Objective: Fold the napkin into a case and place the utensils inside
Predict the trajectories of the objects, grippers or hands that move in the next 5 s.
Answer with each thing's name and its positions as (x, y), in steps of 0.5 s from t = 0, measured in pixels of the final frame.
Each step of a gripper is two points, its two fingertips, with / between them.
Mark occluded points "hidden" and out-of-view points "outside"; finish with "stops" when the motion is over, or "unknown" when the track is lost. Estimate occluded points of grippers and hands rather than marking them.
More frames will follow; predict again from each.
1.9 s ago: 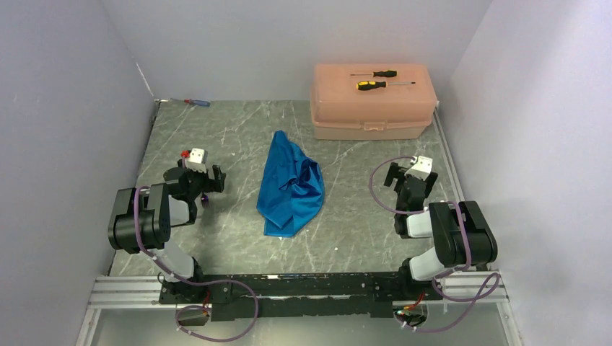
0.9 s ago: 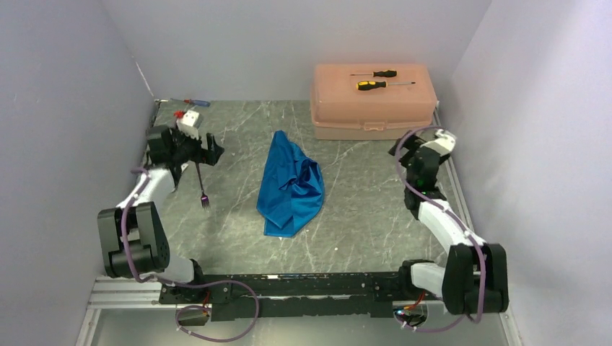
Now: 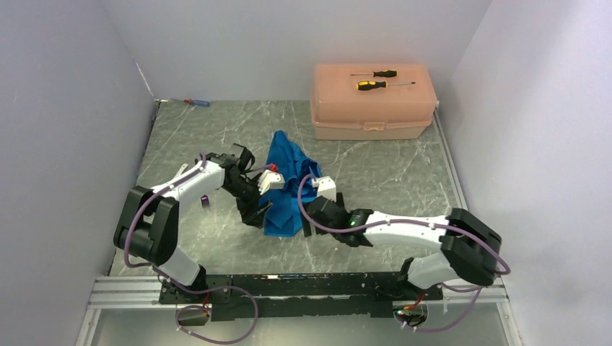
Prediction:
blue cloth napkin: (290, 187) (290, 187) (291, 184) (298, 184) (304, 182) (305, 182) (305, 182) (305, 182) (299, 179) (302, 176) (306, 174)
left gripper: (267, 215)/(257, 227) (271, 207)/(261, 221) (272, 201)/(265, 218) (281, 206)/(271, 219) (280, 202)/(273, 207) (279, 195)/(272, 202) (278, 189)/(269, 201) (277, 183)/(267, 199) (272, 192)/(262, 207) (278, 199)/(268, 211) (286, 202)/(276, 211)
right gripper: (306, 235)/(322, 232) (291, 234)/(302, 232) (306, 222)/(312, 224) (323, 219)/(329, 221) (339, 209)/(344, 211) (331, 214)/(337, 219) (315, 225)/(323, 234) (298, 235)/(309, 248) (316, 212)/(323, 220) (335, 195)/(341, 199) (346, 183)/(351, 185)

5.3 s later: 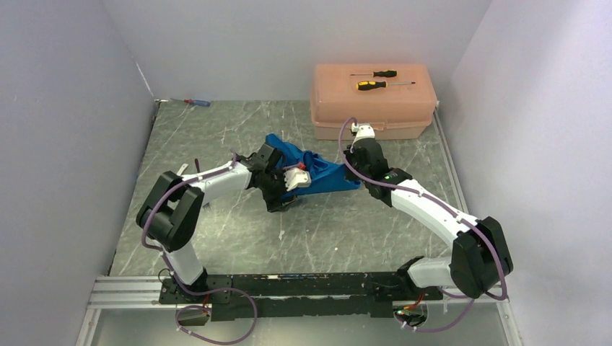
blue cloth napkin: (308, 172) (309, 169) (306, 164) (309, 162) (308, 154) (315, 154) (313, 150) (301, 143) (287, 137) stops
left gripper: (290, 204)/(281, 211) (283, 177)/(276, 183) (282, 153)/(275, 162) (304, 183)/(294, 199) (306, 189)/(294, 201) (300, 178)/(291, 186) (279, 154)/(275, 157) (249, 135)/(245, 139) (219, 123)/(214, 128) stops
right gripper: (348, 177)/(353, 179) (348, 165)/(352, 167) (346, 137)/(350, 140) (346, 132)/(350, 135) (348, 122)/(352, 125) (356, 119)/(360, 122) (354, 118)/(358, 121) (345, 106)/(349, 109) (334, 88)/(338, 92) stops

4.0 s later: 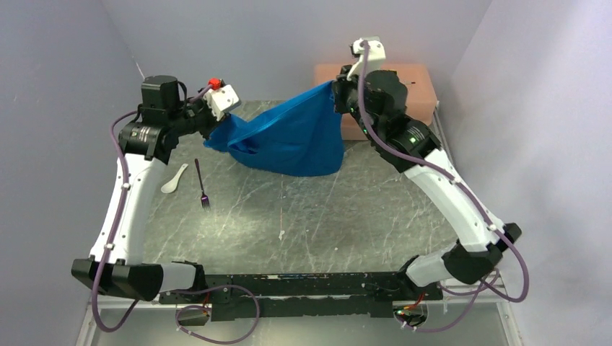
right gripper: (334, 88)/(338, 92) (334, 90)/(338, 94) (334, 92)/(338, 96) (334, 95)/(338, 98) (335, 97)/(339, 101) (335, 99)/(339, 103) (335, 101)/(339, 105) (335, 103)/(340, 107) (336, 106)/(340, 109) stops

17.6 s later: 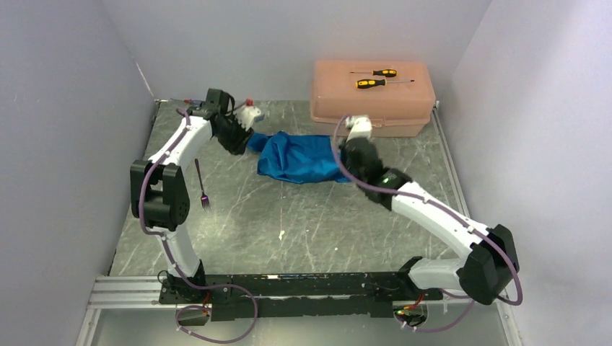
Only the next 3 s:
blue cloth napkin: (301, 158) (303, 181) (303, 190) (303, 195) (303, 196) (303, 195) (294, 166)
left gripper: (251, 141)/(242, 153) (258, 154)/(250, 167) (266, 163)/(259, 174) (268, 170)/(261, 178) (262, 171)/(255, 179) (257, 173)/(250, 180) (240, 124)/(234, 129)
right gripper: (342, 166)/(348, 169) (321, 239)/(328, 245) (329, 245)/(342, 247) (334, 247)/(350, 248) (336, 246)/(347, 248) (341, 245)/(348, 248) (351, 184)/(355, 188)

